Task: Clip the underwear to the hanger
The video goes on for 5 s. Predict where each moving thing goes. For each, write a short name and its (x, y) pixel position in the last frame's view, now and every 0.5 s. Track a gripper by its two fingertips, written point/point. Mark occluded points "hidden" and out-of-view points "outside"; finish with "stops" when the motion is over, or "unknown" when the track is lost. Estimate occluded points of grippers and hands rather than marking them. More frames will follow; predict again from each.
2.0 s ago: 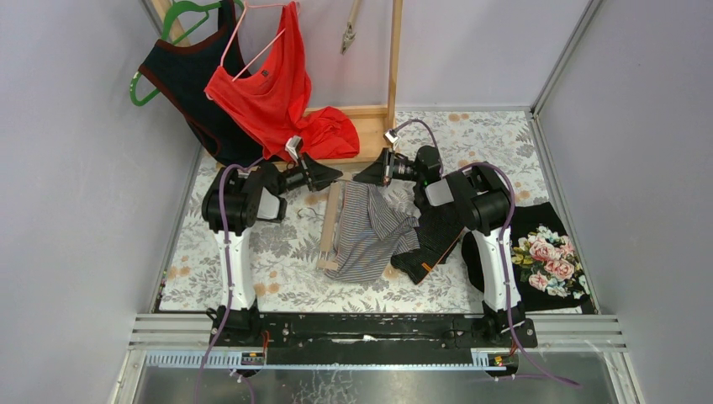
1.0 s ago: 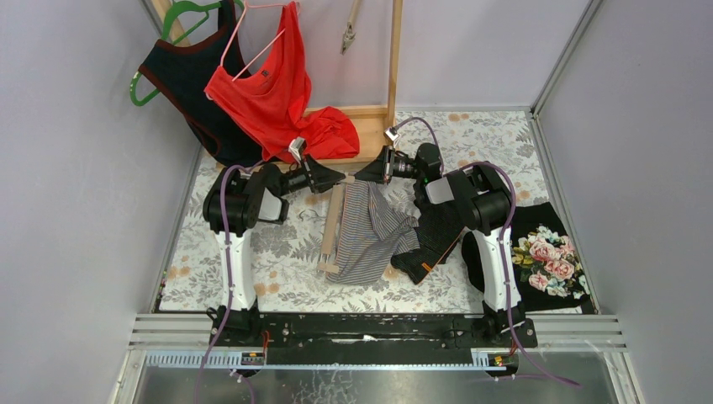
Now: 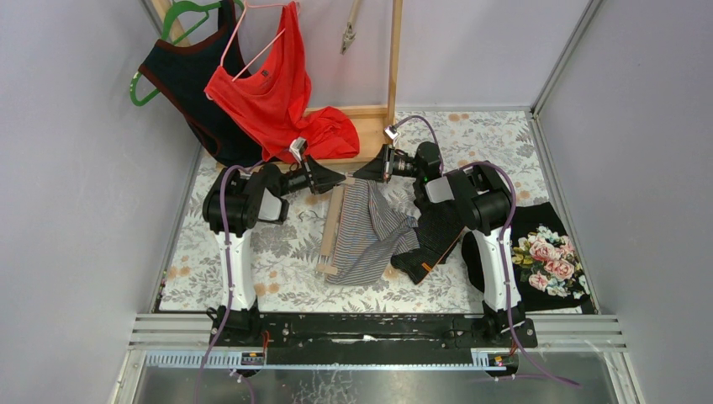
robot's left gripper: (345, 177)/(345, 176) (345, 178)/(345, 177) (346, 185)/(344, 173) (328, 186)/(325, 171) (318, 181)/(322, 166) (314, 193)/(320, 176) (310, 193)/(318, 175) (308, 198)/(318, 180) (307, 200)/(318, 182) stops
robot's right gripper: (354, 175)/(354, 175) (354, 175)/(354, 175) (354, 174)/(354, 174) (357, 176)/(357, 176) (372, 175)/(377, 178) (357, 172)/(367, 172) (337, 206)/(358, 207) (329, 214)/(351, 216) (328, 217)/(350, 220) (329, 218)/(343, 220) (335, 218)/(336, 218)

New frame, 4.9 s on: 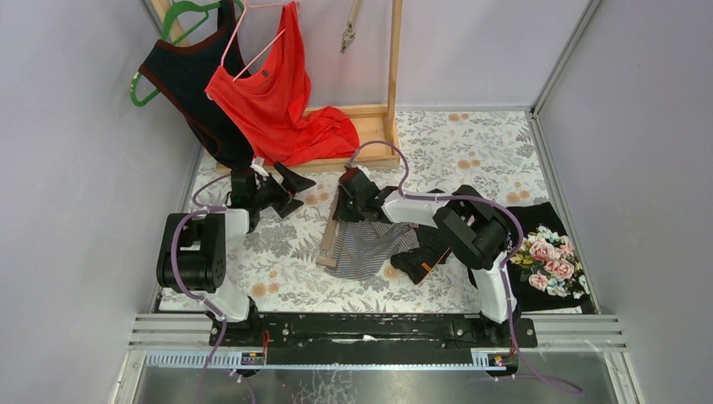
wooden clip hanger: (332, 224) (333, 224) (333, 224) (333, 224) (333, 224) (341, 219) hidden hidden (344, 171) hidden hidden
grey striped underwear: (370, 233) (370, 233) (370, 233) (370, 233) (370, 233) (371, 222) (365, 199) (360, 181) (359, 181) (363, 180) (366, 179)
robot's left gripper: (303, 200)/(314, 181) (302, 199)/(313, 181) (303, 200)/(315, 181) (305, 198)/(316, 180) (305, 198)/(316, 180) (317, 201)/(315, 180) (324, 187)/(318, 168) (336, 189)/(330, 170) (339, 188)/(333, 168) (341, 181)/(334, 162) (350, 185)/(343, 165)
robot's right gripper: (333, 218)/(336, 218) (344, 213)/(344, 213) (349, 191)/(362, 191) (345, 219)/(359, 219) (351, 223)/(351, 223) (355, 184)/(355, 184) (356, 173)/(356, 173) (354, 152)/(354, 152) (347, 166)/(347, 166) (348, 164)/(348, 164) (359, 153)/(359, 153)

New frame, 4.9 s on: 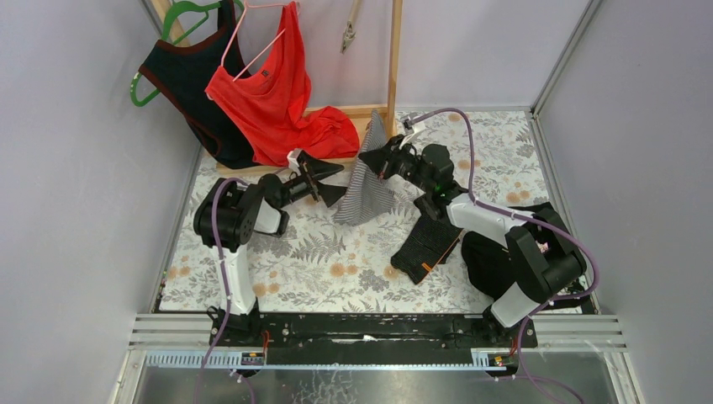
grey striped underwear: (367, 179) (364, 181) (370, 178) (381, 172) (387, 170) (385, 172) (379, 170) (384, 201) stops
robot's right gripper: (359, 154)/(359, 154) (356, 154)/(356, 154) (364, 149)/(364, 149) (382, 136)/(382, 136) (390, 142)/(390, 142) (385, 145)/(385, 145) (382, 149)/(382, 149) (403, 202)/(404, 202) (406, 195)/(422, 199) (385, 180)/(401, 185) (383, 189)/(399, 196)

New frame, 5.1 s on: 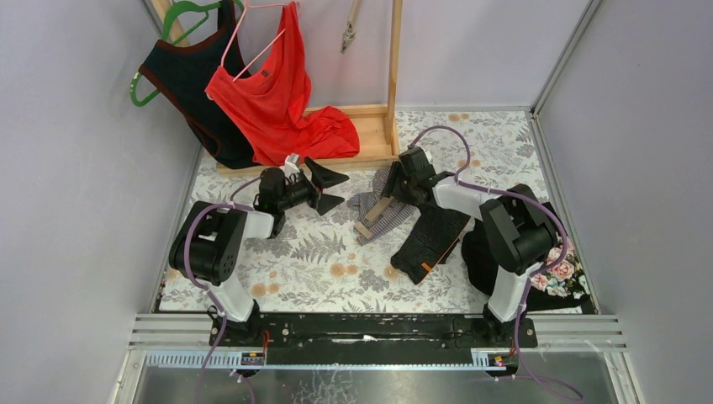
wooden clip hanger: (387, 202) (386, 202) (386, 202) (393, 204) (392, 196) (387, 180) (384, 172) stops
grey striped underwear: (384, 201) (384, 201) (384, 202) (392, 205) (392, 198) (388, 183) (385, 176) stops
robot's left gripper: (344, 196)/(348, 176) (344, 197)/(347, 177) (342, 196)/(346, 176) (342, 194)/(346, 174) (341, 193)/(346, 173) (347, 183)/(348, 162) (350, 159)/(356, 138) (358, 163)/(367, 141) (360, 158)/(368, 136) (362, 148)/(366, 138) (360, 151)/(361, 146)
robot's right gripper: (382, 192)/(398, 199) (380, 192)/(394, 198) (385, 192)/(389, 194) (396, 200)/(399, 202) (391, 189)/(393, 191) (387, 168)/(388, 169) (385, 163)/(386, 164) stops

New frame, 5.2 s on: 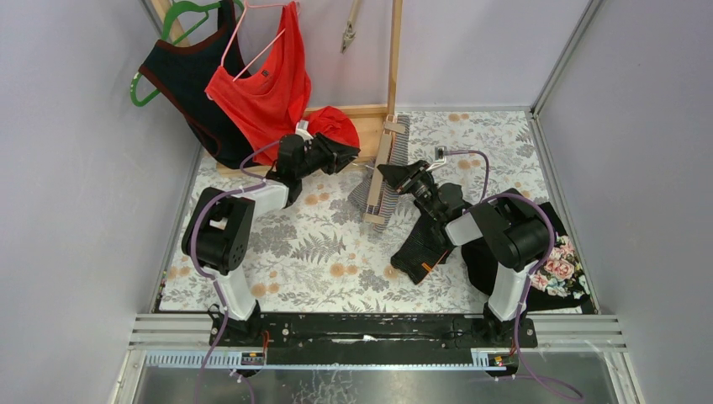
wooden clip hanger: (381, 172) (380, 175) (378, 178) (374, 180) (375, 174) (373, 175) (369, 176) (365, 175) (362, 173) (359, 166) (356, 159)
grey striped underwear: (383, 174) (381, 179) (380, 183) (378, 185) (379, 187) (379, 190) (378, 191) (375, 192) (373, 191) (370, 188) (367, 185)
robot's left gripper: (359, 153)/(360, 149) (357, 149)/(357, 149) (360, 144)/(360, 144) (363, 141)/(363, 141) (362, 135)/(362, 135) (361, 128)/(361, 128) (359, 133)/(359, 133) (356, 132)/(356, 132) (355, 133)/(355, 133) (351, 126)/(351, 126) (347, 115)/(347, 115)
robot's right gripper: (379, 165)/(381, 166) (377, 164)/(378, 164) (373, 162)/(376, 163) (374, 161)/(377, 162) (387, 163)/(390, 165) (396, 153)/(402, 150) (379, 155)/(388, 148) (363, 169)/(371, 161) (353, 163)/(362, 155) (368, 155)/(379, 152) (368, 152)/(372, 155)

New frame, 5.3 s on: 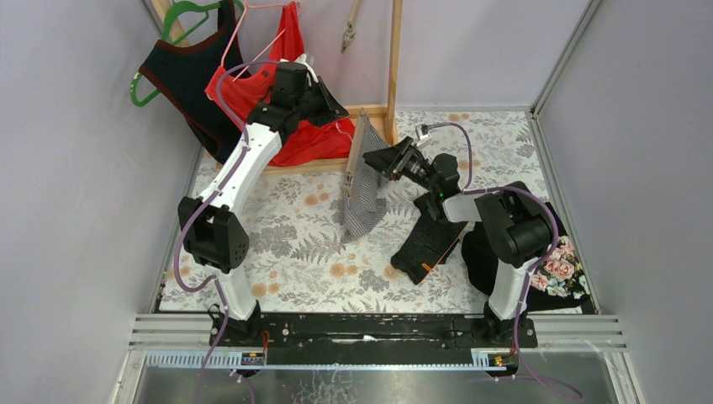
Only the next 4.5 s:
wooden clip hanger: (354, 154) (353, 156) (352, 157) (352, 158) (353, 158) (354, 158) (354, 159) (352, 159) (353, 166) (356, 176)
grey striped underwear: (365, 183) (366, 183) (368, 184) (369, 185) (369, 185) (369, 185) (368, 186) (366, 187) (366, 191) (368, 199)
robot's left gripper: (345, 111)/(345, 111) (344, 114)/(344, 114) (345, 115)/(345, 115) (345, 116)/(345, 116) (346, 117)/(346, 117) (346, 117)/(346, 117) (347, 118)/(347, 118) (348, 116)/(348, 116) (344, 119)/(351, 115) (309, 122)/(325, 110)
robot's right gripper: (364, 154)/(365, 160) (357, 147)/(362, 147) (345, 146)/(355, 140) (344, 149)/(353, 143) (343, 151)/(353, 143) (344, 146)/(354, 137) (341, 146)/(351, 138) (344, 142)/(345, 141) (346, 146)/(347, 146) (349, 146)/(349, 145)

